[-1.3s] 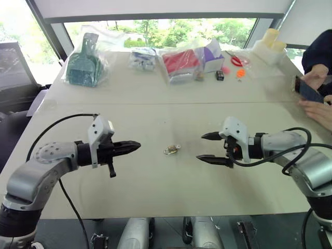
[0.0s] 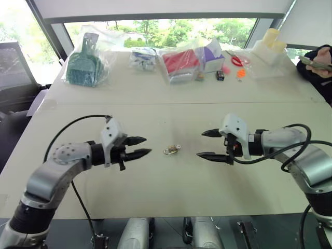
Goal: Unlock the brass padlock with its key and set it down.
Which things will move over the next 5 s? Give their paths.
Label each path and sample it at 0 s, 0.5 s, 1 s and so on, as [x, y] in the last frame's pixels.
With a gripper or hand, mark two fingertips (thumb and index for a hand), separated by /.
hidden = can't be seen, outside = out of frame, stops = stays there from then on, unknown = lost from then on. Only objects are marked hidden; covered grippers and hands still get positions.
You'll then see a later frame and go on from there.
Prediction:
brass padlock: [171, 150] [171, 150] [171, 150] [158, 135] [158, 123] [161, 118] [161, 118] [161, 118] [159, 121] [157, 121] [156, 119]
small silver key: [178, 147] [178, 147] [178, 147] [166, 134] [167, 123] [170, 118] [170, 118] [170, 119] [170, 122] hidden hidden
smartphone: [317, 64] [319, 79] [316, 90] [312, 85] [309, 81] [308, 80] [309, 80] [304, 82] stops
left gripper: [147, 139]/[152, 150] [162, 137]/[171, 155] [174, 143]/[179, 155] [163, 131]/[165, 140] [164, 120]/[164, 127] [167, 115]/[167, 122] [168, 115]/[168, 123] [167, 115]/[167, 123] [166, 118]/[166, 126] [164, 117]/[164, 125] [163, 114]/[162, 131]
right gripper: [201, 134]/[196, 154] [203, 135]/[197, 154] [205, 135]/[198, 155] [189, 125]/[185, 146] [175, 111]/[173, 134] [169, 112]/[168, 122] [168, 117]/[168, 119] [168, 115]/[169, 125] [163, 109]/[166, 129] [159, 115]/[161, 125] [157, 117]/[158, 121]
hand on the left: [328, 49]/[307, 67] [329, 62]/[308, 80] [325, 72]/[305, 91] [309, 73]/[299, 84] [300, 72]/[293, 79] [299, 71]/[292, 77] [300, 72]/[291, 78] [296, 75]/[293, 87] [294, 76]/[298, 90] [294, 76]/[295, 86] [295, 75]/[292, 83]

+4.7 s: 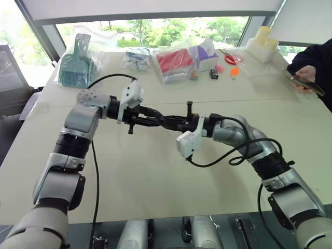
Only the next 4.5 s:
brass padlock: [157, 120] [155, 118] [157, 116] [157, 115] [156, 115] [154, 117] [153, 117] [153, 120] [165, 127] [167, 137]
left gripper: [163, 116]/[162, 124] [163, 113]/[162, 136] [153, 105]/[154, 124] [153, 112]/[153, 114] [151, 122]/[151, 123] [149, 128]/[149, 130] [152, 123]/[152, 126] [149, 118]/[149, 121] [140, 125]/[140, 127] [140, 126]/[140, 127]
right gripper: [159, 119]/[159, 122] [156, 116]/[157, 120] [157, 114]/[159, 119] [158, 113]/[160, 118] [157, 113]/[159, 118] [155, 115]/[157, 119] [153, 115]/[155, 120] [154, 120]/[155, 124] [165, 126]/[166, 130] [167, 134]/[168, 142]
hand on the left: [295, 75]/[293, 84] [295, 75]/[291, 82] [292, 73]/[288, 81] [291, 73]/[288, 80] [291, 73]/[287, 80] [290, 73]/[285, 80] [291, 74]/[286, 81] stops

